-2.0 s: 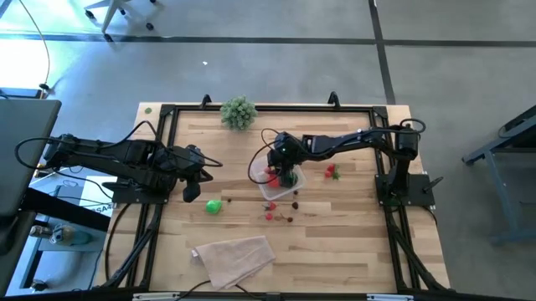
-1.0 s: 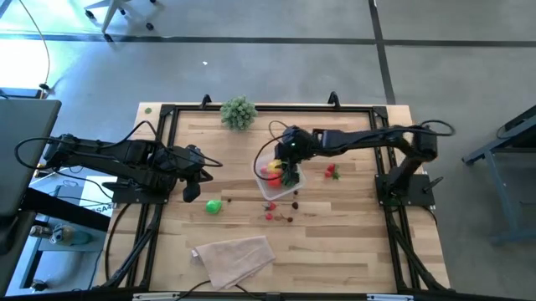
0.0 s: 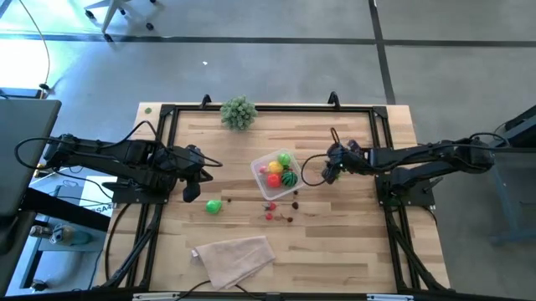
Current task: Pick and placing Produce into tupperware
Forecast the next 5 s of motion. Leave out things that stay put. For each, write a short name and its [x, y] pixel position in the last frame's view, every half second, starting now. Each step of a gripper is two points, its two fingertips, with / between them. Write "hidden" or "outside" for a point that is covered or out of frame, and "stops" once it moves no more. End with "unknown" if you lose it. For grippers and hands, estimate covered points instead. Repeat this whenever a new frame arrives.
red strawberry: hidden hidden hidden hidden hidden hidden hidden hidden hidden [291, 155] [284, 169]
robot's right gripper: [325, 161]/[330, 157] [329, 167]/[334, 164] [330, 169]/[337, 166] [327, 170]/[335, 166] [327, 168]/[334, 163] [327, 167]/[333, 163] [327, 167]/[332, 164] [324, 164]/[329, 161] [308, 150]/[312, 146] [284, 156]/[287, 150] [279, 174]/[281, 169]

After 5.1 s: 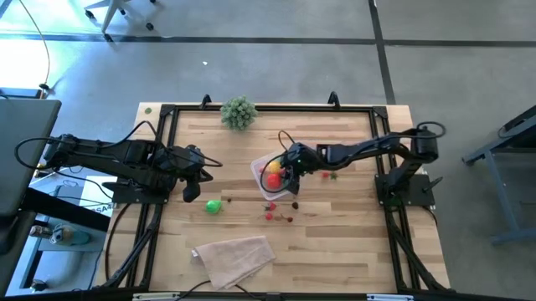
robot's right gripper: [280, 175]/[281, 170] [279, 175]/[280, 169] [279, 176]/[281, 168] [286, 165]/[288, 157] [314, 166]/[318, 158] [324, 173]/[329, 167] [325, 174]/[330, 168] [323, 177]/[328, 171] stops

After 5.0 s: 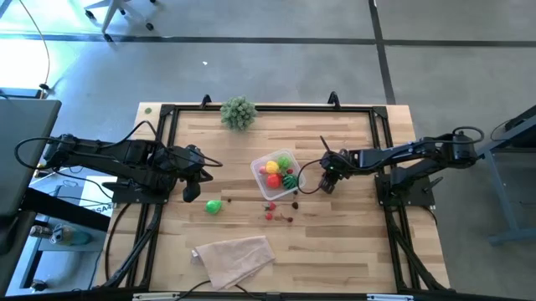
robot's right gripper: [323, 175]/[325, 171] [312, 167]/[314, 163] [285, 160]/[286, 155] [273, 167]/[274, 162] [277, 167]/[278, 163] [276, 168]/[277, 162] [277, 168]/[279, 163] [277, 166]/[278, 160] [279, 163]/[280, 157] [285, 164]/[285, 162] [292, 164]/[292, 162]

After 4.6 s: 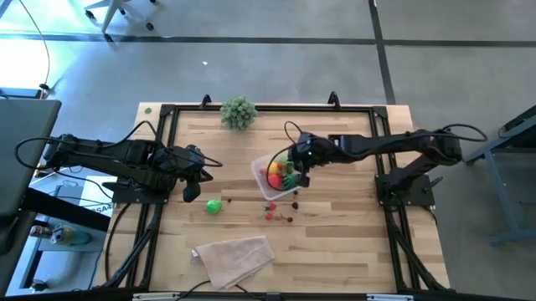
pink toy fruit: [264, 170] [264, 170] [264, 170] [264, 170] [267, 165] [271, 157] stops
red strawberry: [287, 171] [287, 171] [287, 171] [287, 171] hidden hidden hidden [296, 156] stops
small red berry with leaves: [282, 166] [282, 166] [282, 166] [282, 166] [286, 161] [290, 153] stops
clear plastic tupperware: [277, 175] [277, 175] [277, 175] [277, 175] [281, 169] [286, 160] stops
robot's right gripper: [288, 163]/[288, 161] [289, 164]/[290, 162] [284, 156]/[284, 156] [284, 157]/[284, 157] [287, 150]/[287, 150] [292, 139]/[292, 139] [290, 134]/[290, 134] [316, 138]/[316, 138] [336, 161]/[336, 161] [329, 171]/[329, 171] [338, 162]/[338, 162]

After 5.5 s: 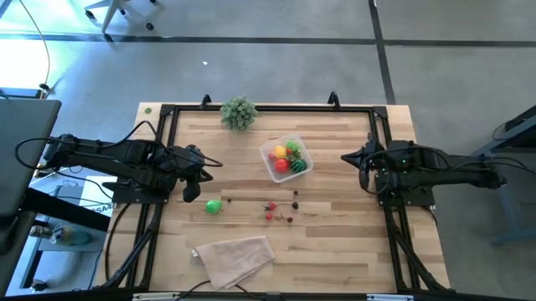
robot's left gripper: [212, 178]/[212, 179] [212, 184]/[212, 184] [213, 177]/[213, 177] [218, 176]/[218, 176] [203, 173]/[204, 177] [198, 189]/[201, 200] [203, 198]/[207, 210] [210, 197]/[214, 212] stops

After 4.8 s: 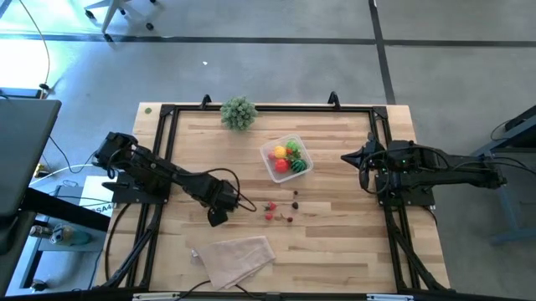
robot's left gripper: [210, 195]/[217, 210] [211, 196]/[217, 212] [210, 196]/[216, 212] [209, 196]/[214, 209] [210, 197]/[214, 208] [212, 196]/[216, 207] [234, 191]/[236, 203] [278, 155]/[281, 167] [281, 149]/[284, 160] [274, 146]/[278, 157] [273, 149]/[276, 160]

